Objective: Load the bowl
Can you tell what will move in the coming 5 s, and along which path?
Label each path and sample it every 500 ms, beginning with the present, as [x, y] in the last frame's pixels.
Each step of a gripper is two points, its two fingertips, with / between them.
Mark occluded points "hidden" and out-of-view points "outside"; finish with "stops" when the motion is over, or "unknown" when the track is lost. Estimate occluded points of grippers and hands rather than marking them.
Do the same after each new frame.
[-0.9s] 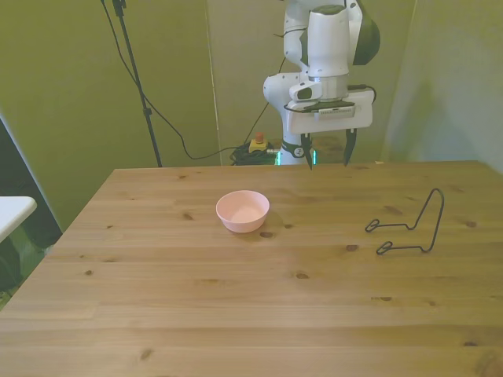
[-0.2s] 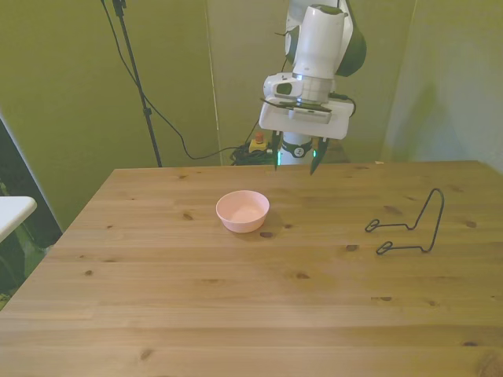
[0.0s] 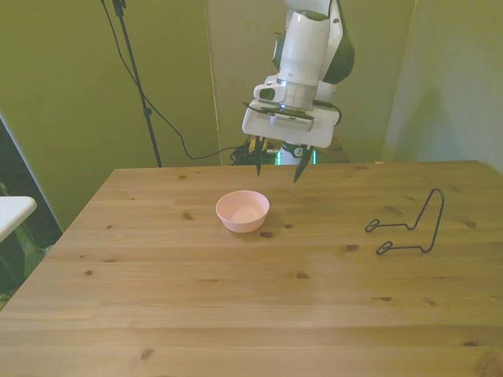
pink bowl: [243, 211] [243, 211] [243, 211] [273, 208] [303, 204] [333, 200] [356, 204] [390, 200] [408, 208] [411, 212] [410, 214]
gripper: [262, 172]/[294, 178] [250, 198]/[282, 206] [245, 210]/[278, 219] [257, 218]/[276, 223] [273, 223]/[281, 225] [333, 203]/[333, 203] [385, 190]/[385, 190] [409, 182]/[409, 182] [427, 188]/[427, 188] [425, 189]/[425, 189] [425, 193]/[425, 193]

